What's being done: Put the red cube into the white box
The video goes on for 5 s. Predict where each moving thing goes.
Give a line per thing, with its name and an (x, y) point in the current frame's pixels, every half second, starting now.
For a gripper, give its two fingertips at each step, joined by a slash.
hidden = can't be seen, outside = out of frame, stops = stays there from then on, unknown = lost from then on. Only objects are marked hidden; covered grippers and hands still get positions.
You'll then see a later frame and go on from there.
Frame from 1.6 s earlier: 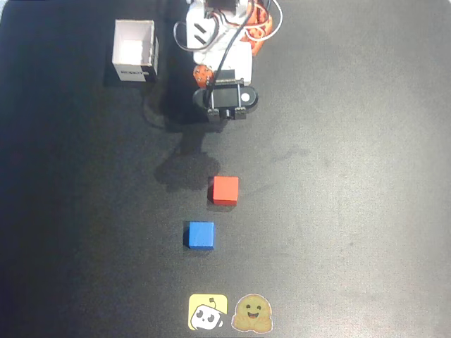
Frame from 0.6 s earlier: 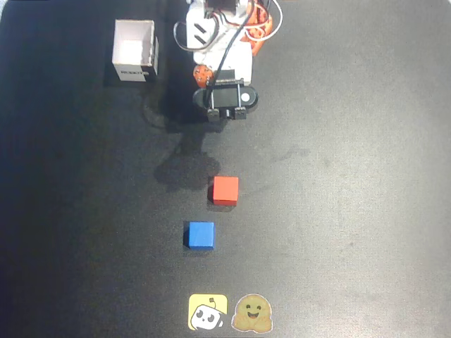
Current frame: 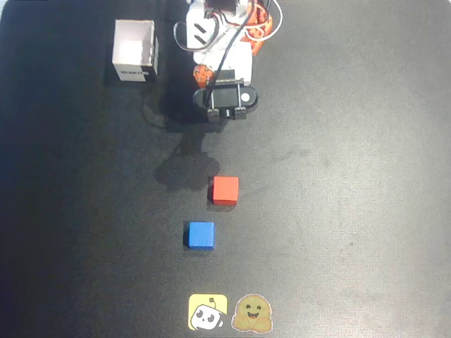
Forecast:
gripper: (225, 118)/(225, 118) (225, 118)/(225, 118) (225, 118)/(225, 118) (225, 118)/(225, 118) (225, 118)/(225, 118) (225, 118)/(225, 118) (225, 118)/(225, 118) (224, 124)/(223, 124) (220, 125)/(220, 125) (225, 163)/(225, 163) (236, 183)/(219, 185)

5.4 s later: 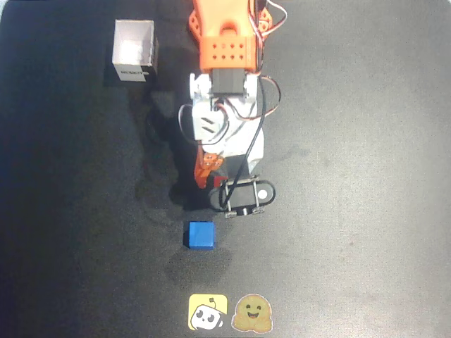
red cube: (225, 191) (225, 191) (225, 191) (225, 191) (226, 190) (227, 189) (227, 188) (207, 178) (181, 165) (153, 136) (126, 87)
gripper: (240, 187)/(216, 189) (237, 192)/(214, 194) (243, 187)/(215, 190) (248, 186)/(220, 189) (248, 193)/(222, 196) (245, 193)/(229, 195) (243, 188)/(229, 189) (235, 182)/(220, 183) (205, 178)/(190, 179) (170, 149)/(154, 149) (138, 107)/(122, 104)

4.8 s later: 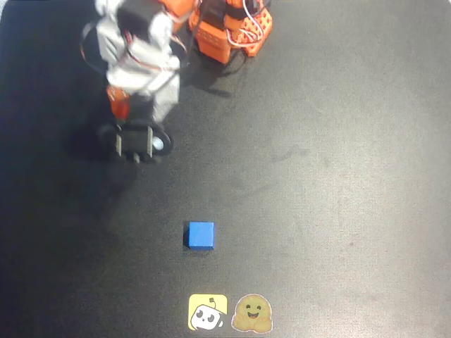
red cube: (133, 108) (116, 56) hidden hidden hidden (131, 46) (128, 45) (123, 43) (122, 38) (124, 39) (128, 51)
gripper: (149, 125)/(133, 123) (126, 78)/(110, 73) (116, 49)/(100, 42) (116, 41)/(101, 33) (122, 46)/(109, 38) (141, 56)/(127, 48) (135, 54)/(122, 46) (130, 46)/(117, 38) (131, 43)/(119, 34) (132, 43)/(120, 34) (132, 47)/(116, 35)

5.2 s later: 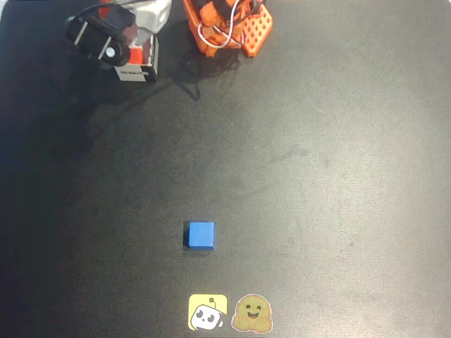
gripper: (132, 47)/(113, 33) (121, 46)/(121, 46) (113, 83)/(113, 83) (179, 120)/(179, 120) (214, 117)/(214, 117) (222, 102)/(222, 102) (224, 111)/(224, 111) (226, 116)/(226, 116) stops

